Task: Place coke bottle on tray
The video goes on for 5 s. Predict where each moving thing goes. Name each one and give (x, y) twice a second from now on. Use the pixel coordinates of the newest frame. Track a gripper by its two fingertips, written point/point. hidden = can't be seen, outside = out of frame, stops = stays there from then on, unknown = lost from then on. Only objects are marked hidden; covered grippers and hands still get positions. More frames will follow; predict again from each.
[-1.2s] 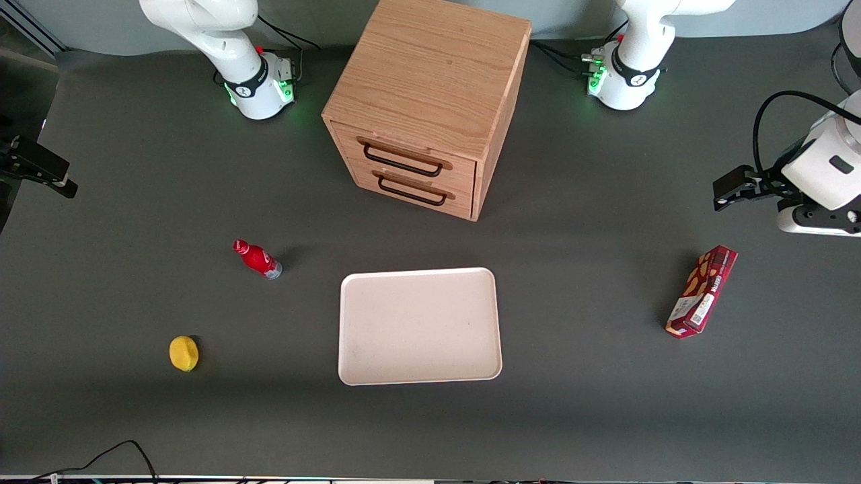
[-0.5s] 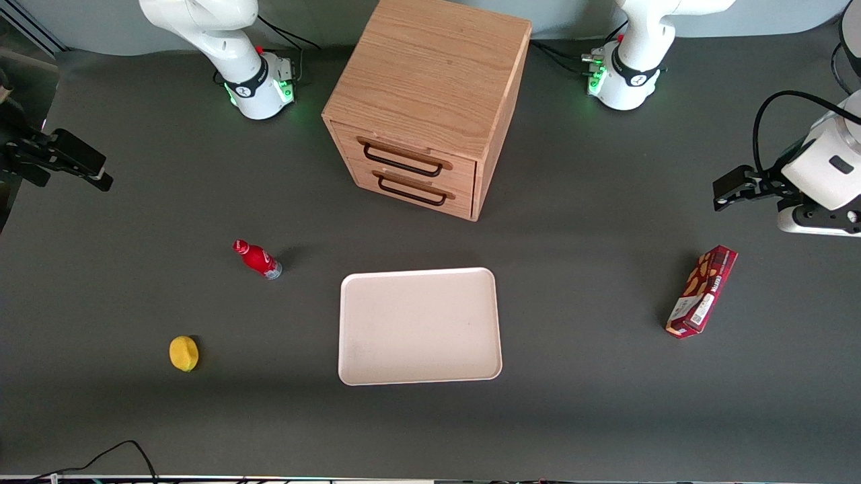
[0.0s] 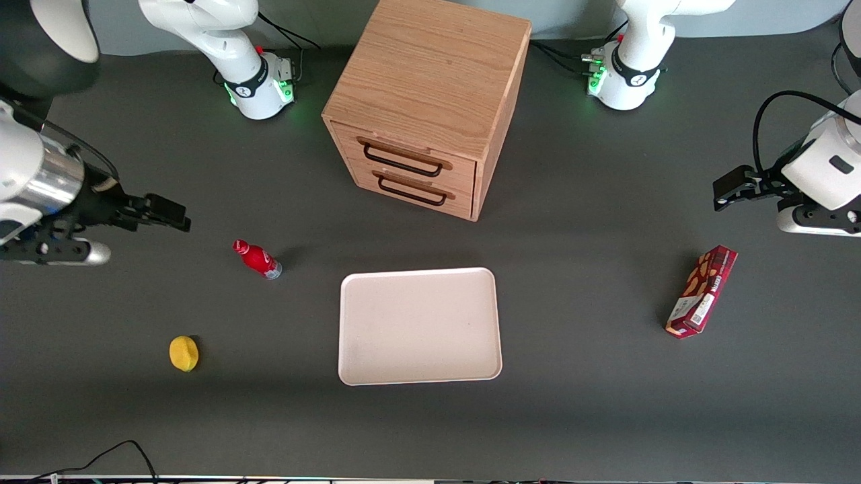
red coke bottle: (258, 259) (258, 259) (258, 259) (258, 259) (258, 259) (258, 259) (257, 258) (272, 273) (290, 291) (315, 328) (346, 317)
gripper: (139, 226)/(188, 227) (196, 259)/(238, 259) (219, 259)/(259, 259) (222, 249)/(259, 250) (226, 247)/(259, 248) (238, 248)/(251, 249) (239, 248)/(252, 248) (225, 250)/(239, 251) (267, 269)/(283, 268) (293, 310)/(308, 310) (327, 305)/(342, 304)

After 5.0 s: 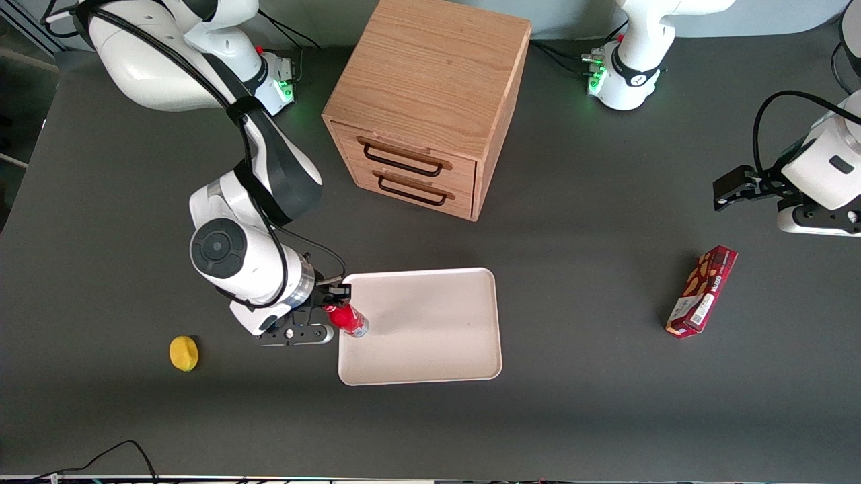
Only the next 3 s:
red coke bottle: (346, 317) (339, 332) (344, 350) (344, 361) (347, 364) stops
gripper: (327, 305)/(341, 304) (317, 319)/(331, 319) (329, 338)/(343, 338) (326, 345)/(340, 345) (327, 345)/(341, 345) (319, 346)/(350, 346) (294, 342)/(337, 342)

